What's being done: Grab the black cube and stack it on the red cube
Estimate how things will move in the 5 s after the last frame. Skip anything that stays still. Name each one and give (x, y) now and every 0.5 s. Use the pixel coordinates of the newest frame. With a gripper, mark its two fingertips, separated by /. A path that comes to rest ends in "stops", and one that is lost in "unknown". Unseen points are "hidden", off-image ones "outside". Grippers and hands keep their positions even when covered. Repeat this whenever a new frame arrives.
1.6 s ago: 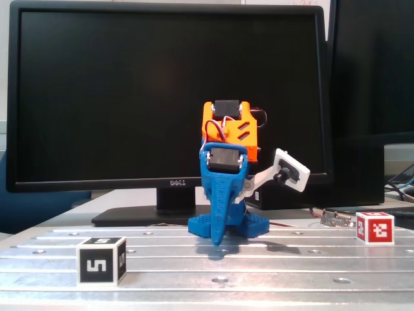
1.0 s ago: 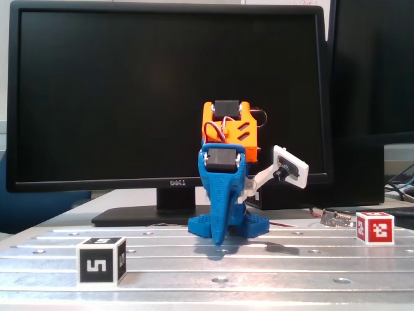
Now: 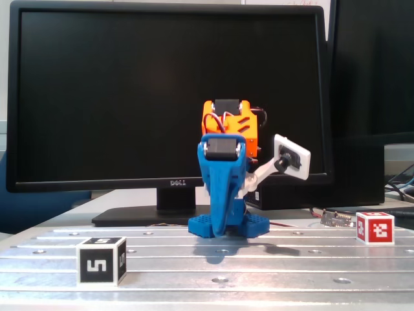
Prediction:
blue robot gripper: (218, 236)/(219, 234) (184, 225)/(186, 222) (151, 213)/(153, 209) (119, 212)/(122, 209) (97, 228)/(104, 222) (88, 240)/(105, 227) (94, 257)/(111, 239) (94, 280)/(113, 259) (101, 288)/(116, 264) (98, 278)/(114, 257) (101, 286)/(115, 263)

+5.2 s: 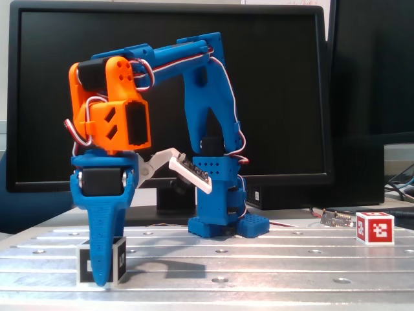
black cube: (101, 261) (103, 260) (103, 261) (103, 261) (103, 261) (134, 264) (209, 227) (310, 193) (385, 181) (403, 179) (393, 179)
blue robot gripper: (101, 286)/(115, 263) (103, 282)/(114, 263) (99, 281)/(110, 262) (99, 281)/(110, 262) (100, 281)/(110, 262) (134, 283)/(139, 265) (226, 244)/(201, 235) (340, 208)/(291, 203) (404, 194)/(364, 191) (413, 191)/(382, 189) (409, 189)/(374, 188)

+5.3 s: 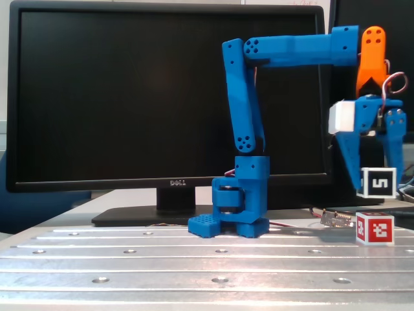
black cube: (376, 183) (375, 188) (375, 193) (375, 197) stops
blue robot gripper: (396, 189)/(359, 190) (394, 193)/(358, 194) (393, 198)/(358, 200) (394, 202)/(359, 204) (394, 203)/(359, 205) (394, 204)/(359, 206) stops

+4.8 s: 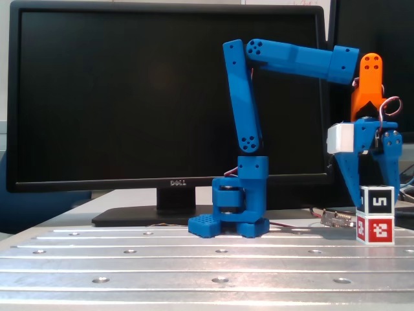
blue robot gripper: (394, 206)/(359, 208) (398, 207)/(359, 207) (402, 199)/(356, 199) (374, 195)/(331, 193) (325, 193)/(290, 191) (276, 191)/(249, 189) (228, 191)/(217, 188) (192, 195)/(195, 191) (203, 209)/(205, 205) (214, 213)/(216, 210) (216, 225)/(217, 221)

